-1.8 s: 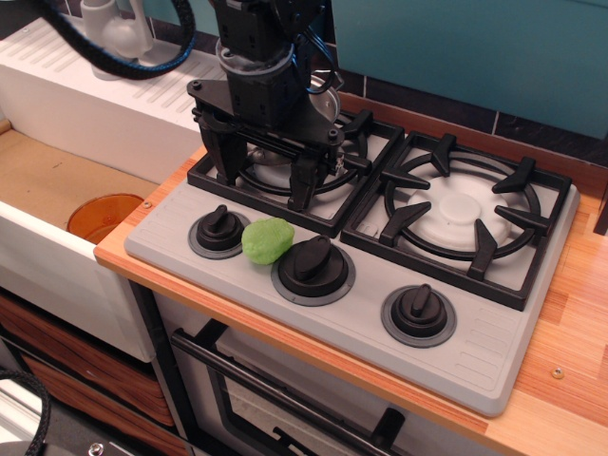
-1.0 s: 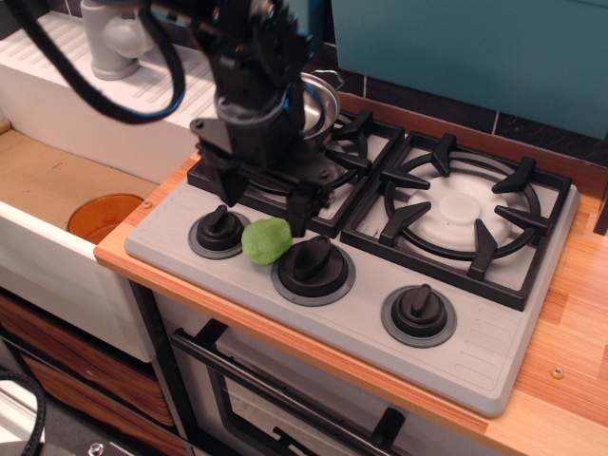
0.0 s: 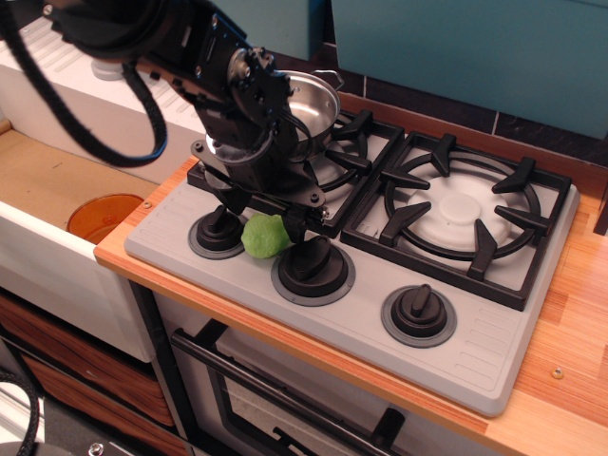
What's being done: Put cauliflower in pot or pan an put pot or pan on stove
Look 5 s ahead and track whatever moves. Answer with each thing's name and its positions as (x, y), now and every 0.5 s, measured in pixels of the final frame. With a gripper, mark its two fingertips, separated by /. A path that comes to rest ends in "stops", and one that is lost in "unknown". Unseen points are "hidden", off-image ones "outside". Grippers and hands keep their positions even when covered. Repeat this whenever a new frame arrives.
green toy cauliflower: (267, 236) (262, 237) (257, 238) (258, 181) (256, 101) (264, 97) (276, 134) (282, 134) stops
black robot gripper: (237, 214)/(296, 242) (233, 234)/(284, 256) (230, 254)/(271, 271) (233, 197)/(276, 214) (231, 117)/(272, 133) (224, 94)/(268, 112) (212, 101)/(268, 123) (217, 103)/(277, 127) (232, 99)/(293, 124) (247, 96)/(309, 121) (265, 98)/(329, 124)

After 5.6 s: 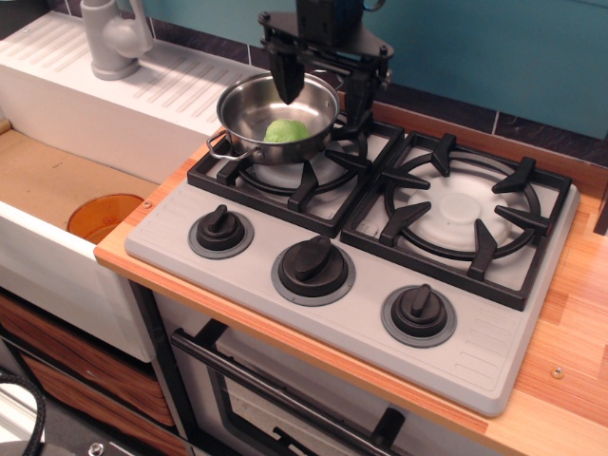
green toy cauliflower: (286, 136) (276, 137) (261, 137) (265, 149) (295, 152) (363, 142) (432, 170) (438, 204) (431, 205) (424, 203) (417, 201)
steel pot with two handles: (278, 119) (278, 120) (272, 121) (268, 134) (291, 137) (355, 125) (424, 147) (433, 179) stops
black robot gripper: (288, 103)/(353, 128) (297, 130)/(356, 157) (295, 152)/(330, 169) (304, 161)/(327, 173) (339, 163)/(355, 172) (412, 155)/(429, 165) (478, 181)/(500, 192) (475, 207)/(501, 218) (451, 200)/(499, 218) (421, 172)/(487, 197) (390, 144)/(474, 177)

